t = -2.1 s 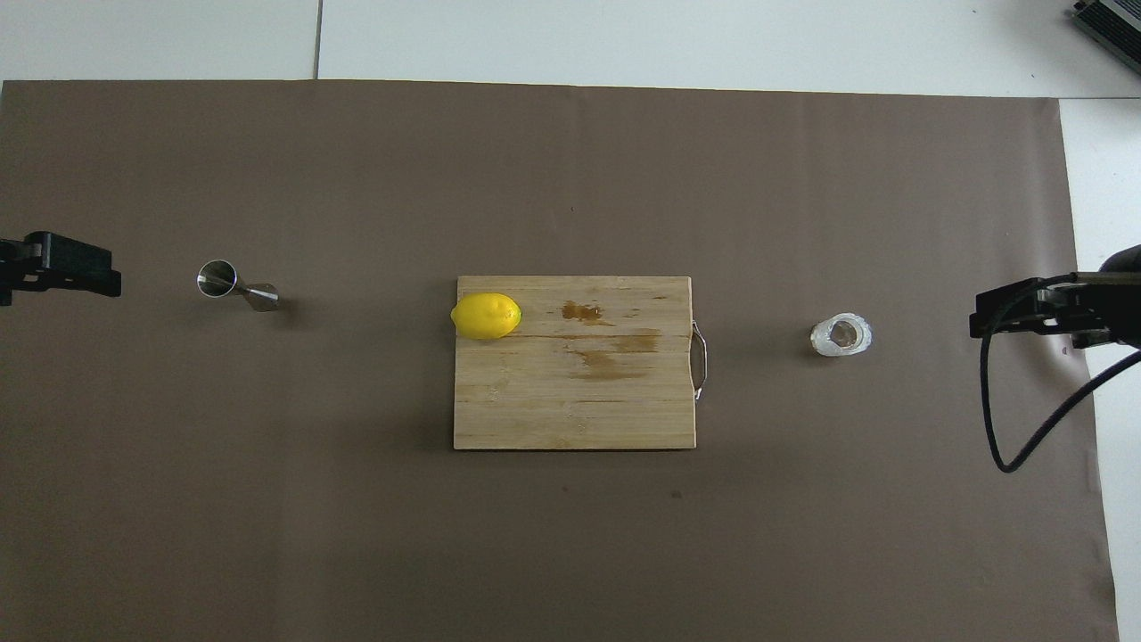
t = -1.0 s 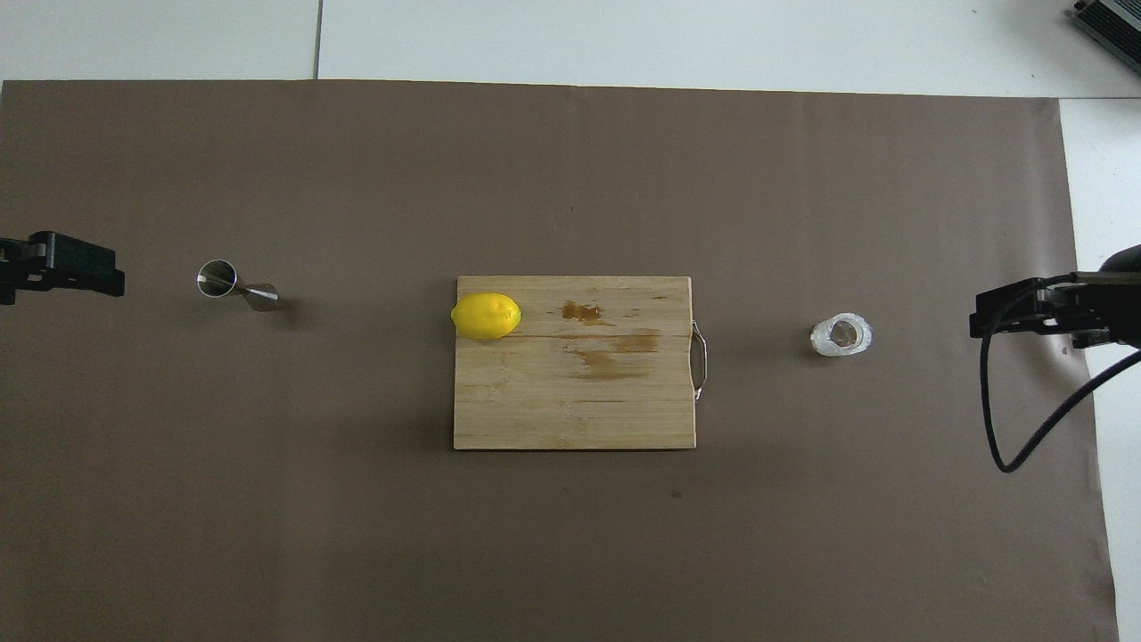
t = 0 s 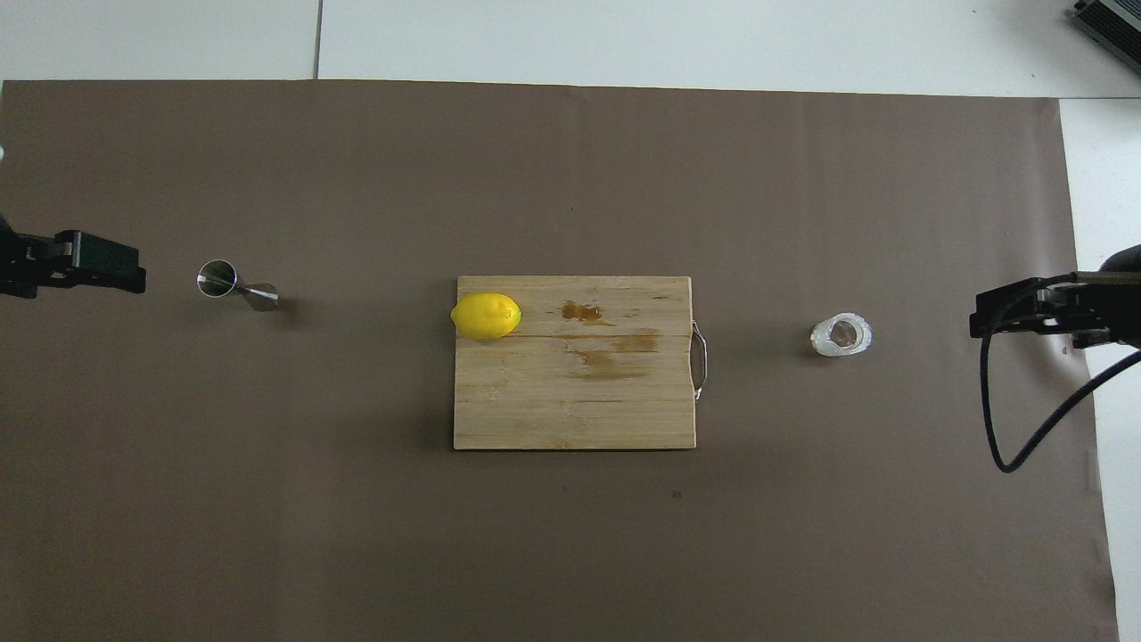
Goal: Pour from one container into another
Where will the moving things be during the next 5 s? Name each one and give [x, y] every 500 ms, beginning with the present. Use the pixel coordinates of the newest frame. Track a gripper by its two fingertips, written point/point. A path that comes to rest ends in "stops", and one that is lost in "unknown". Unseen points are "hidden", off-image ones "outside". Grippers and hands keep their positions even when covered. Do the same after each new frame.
robot's left gripper: [132, 279]/[29, 285] [128, 278]/[25, 286] [143, 279]/[65, 306] [174, 283]/[121, 323] [195, 318]/[154, 367] [208, 337]/[171, 391] [213, 315]/[182, 379] [206, 313]/[176, 378] [190, 309]/[162, 376] [189, 296]/[161, 368] [187, 275]/[165, 350]

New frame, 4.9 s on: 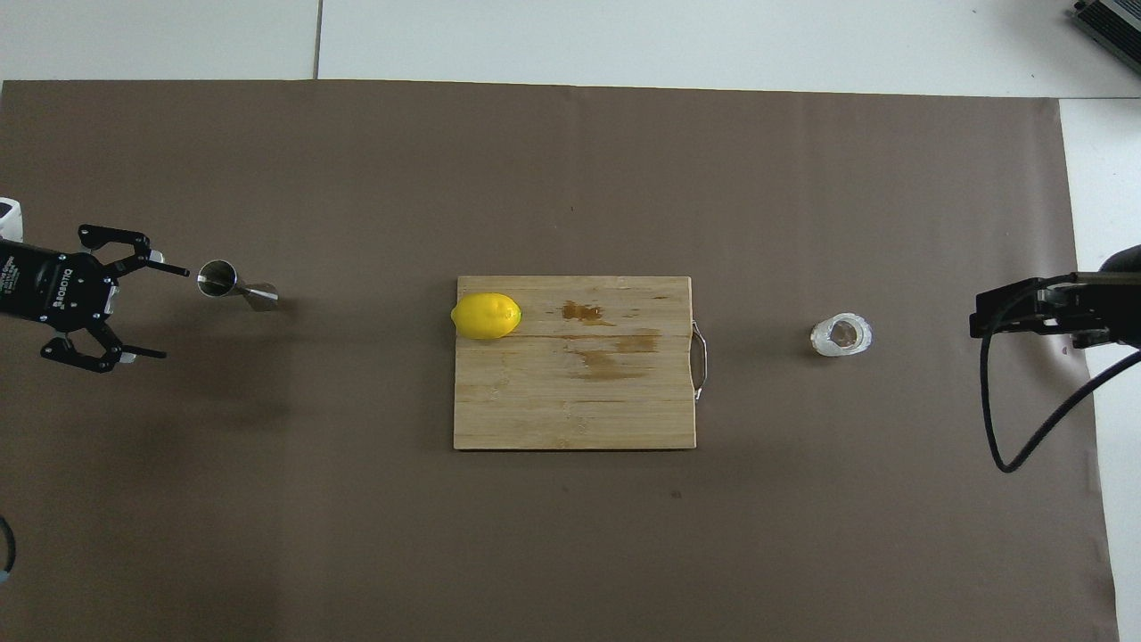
robot's left gripper: [184, 276]/[162, 351] [203, 285]/[181, 356] [196, 270]/[181, 340] [190, 243]/[185, 312] [209, 241]/[205, 309] [224, 251]/[218, 318] [228, 252]/[222, 319] [225, 254]/[220, 321] [232, 266]/[229, 309] [236, 270]/[233, 305] [256, 269]/[250, 305]

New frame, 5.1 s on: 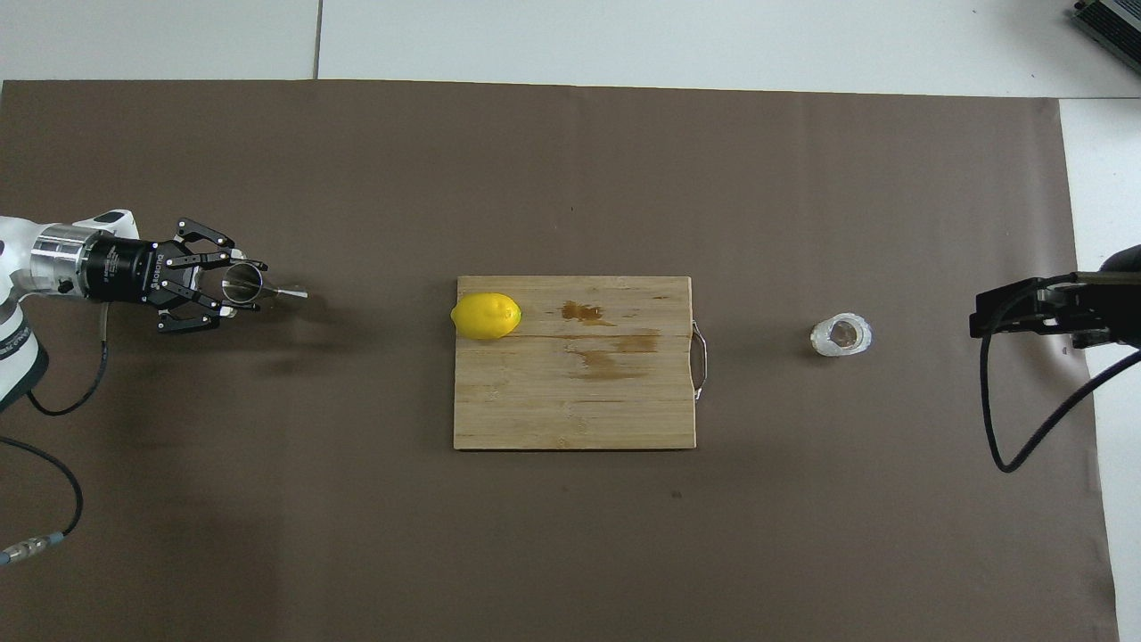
steel jigger: [262, 287] [313, 278] [408, 265] [507, 263] [586, 268] [633, 284] [646, 298] [651, 307] [655, 311] stops
robot's left gripper: [262, 269]/[255, 304] [319, 256]/[308, 293] [417, 236]/[407, 275] [521, 230]/[515, 268] [609, 252]/[607, 289] [644, 264]/[645, 300] [655, 280]/[657, 315] [659, 288]/[661, 323] stops

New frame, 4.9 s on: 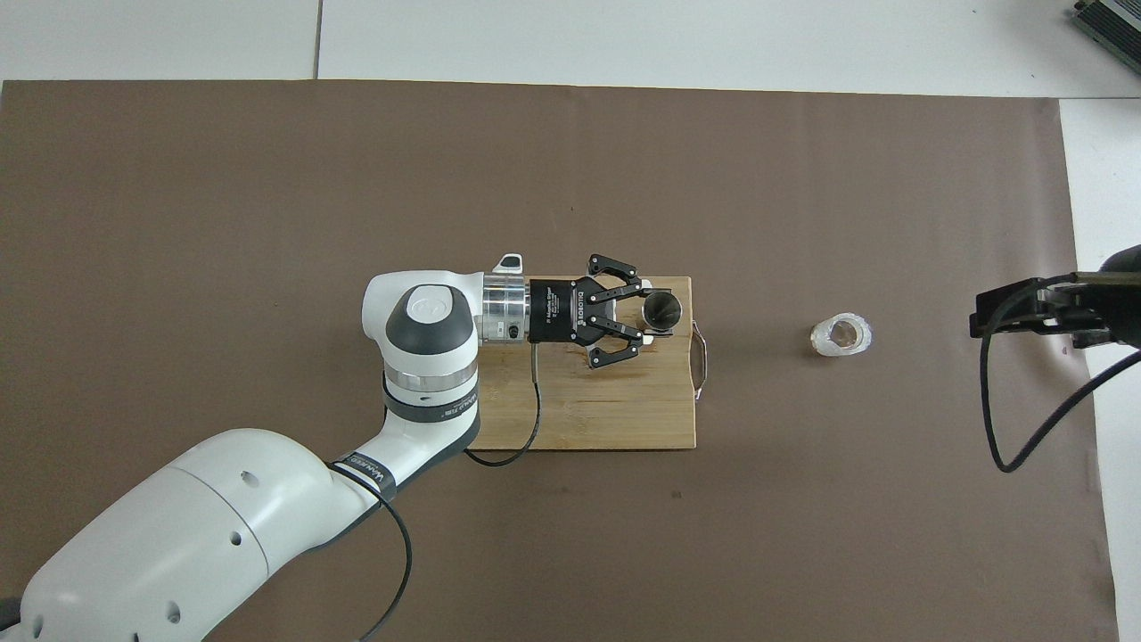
robot's left gripper: [668, 291]/[669, 326] [674, 295]/[676, 330] [675, 297]/[677, 331] [673, 296]/[675, 331] [664, 277]/[667, 343] [648, 244]/[646, 315] [606, 211]/[591, 284] [556, 194]/[533, 261] [496, 187]/[450, 238] [446, 210]/[385, 248] [350, 212]/[272, 228]
robot's right gripper: [1075, 336]/[978, 326] [1075, 336]/[978, 326] [1075, 336]/[978, 326] [1075, 336]/[978, 326] [1075, 336]/[978, 326] [1075, 336]/[978, 326] [1075, 336]/[978, 326] [1070, 323]/[974, 314] [1024, 292]/[941, 315] [936, 291]/[891, 347] [900, 293]/[887, 355]

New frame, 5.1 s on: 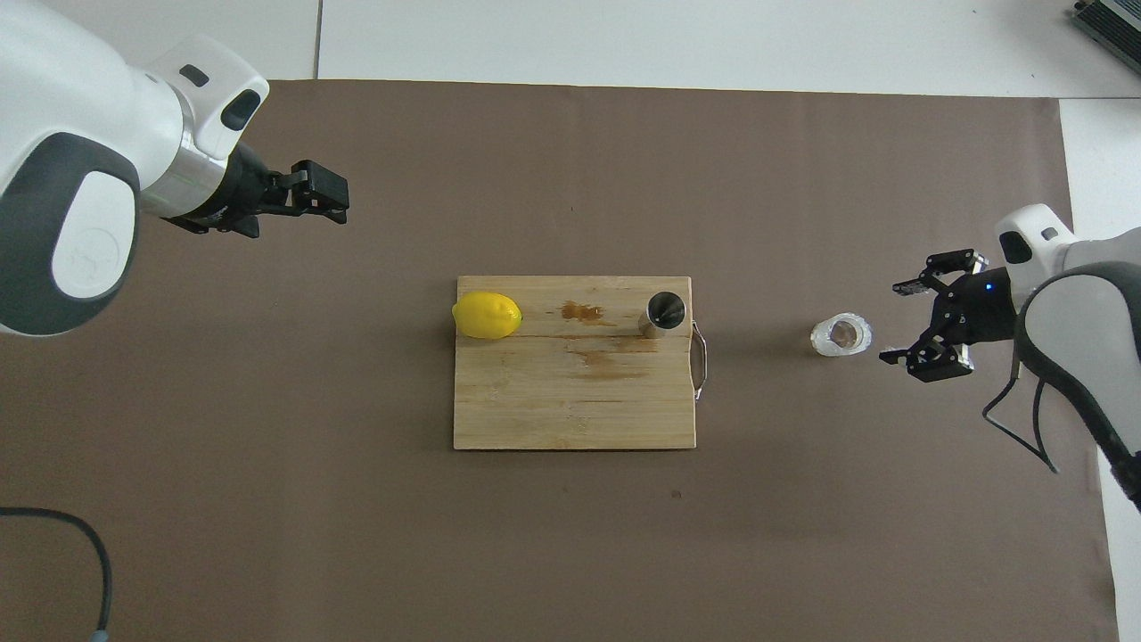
small clear glass: [841, 335] [841, 335] [841, 335] [841, 335] [841, 335] [836, 340] [812, 325] [778, 300] [744, 288] [714, 286] [709, 288]
robot's left gripper: [339, 212]/[259, 226] [196, 222]/[102, 223] [141, 233]/[44, 234] [119, 263]/[18, 265] [139, 268]/[37, 266] [136, 269]/[34, 267] stops
robot's right gripper: [896, 292]/[884, 355] [882, 295]/[877, 358] [861, 306]/[861, 367] [848, 306]/[849, 367] [838, 312]/[839, 372] [829, 323]/[829, 363] [806, 313]/[806, 346] [771, 288]/[768, 322] [735, 273]/[733, 308] [713, 271]/[711, 308] [719, 271]/[718, 308]

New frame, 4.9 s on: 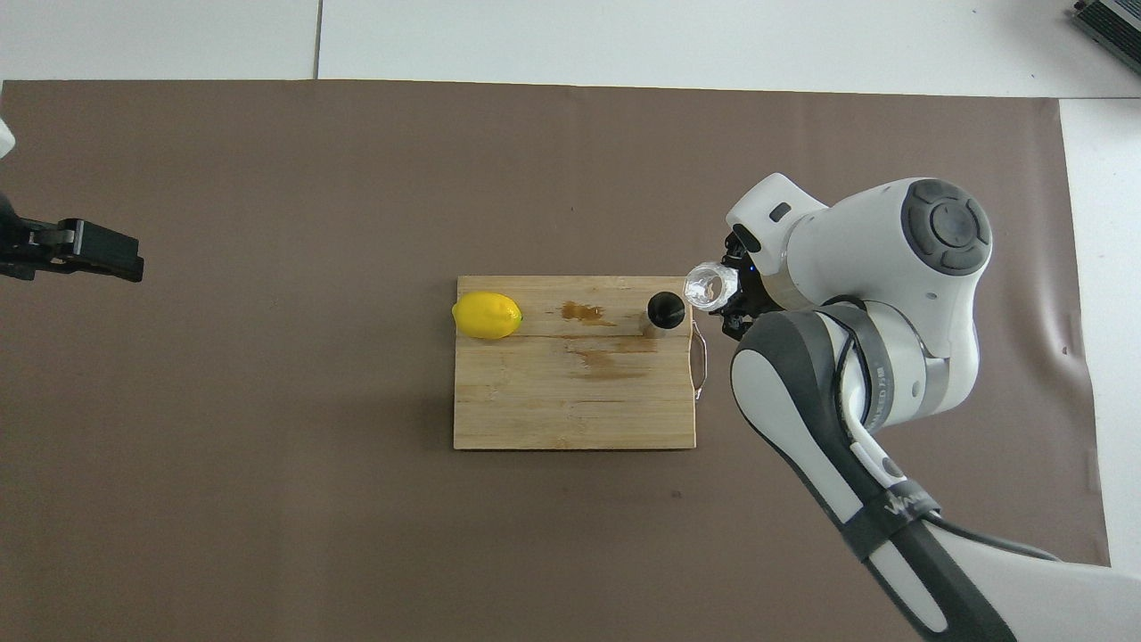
small clear glass: [710, 287] [706, 291] [697, 295] [688, 299] hidden hidden hidden hidden hidden [759, 286] [821, 305]
robot's right gripper: [717, 271]/[716, 308] [718, 272]/[720, 308] [710, 270]/[714, 307] [708, 266]/[716, 303] [705, 265]/[716, 301] [712, 263]/[723, 299] [704, 266]/[716, 301] [718, 263]/[727, 300] [721, 266]/[725, 304] [765, 258]/[764, 296] [820, 291]/[819, 325]

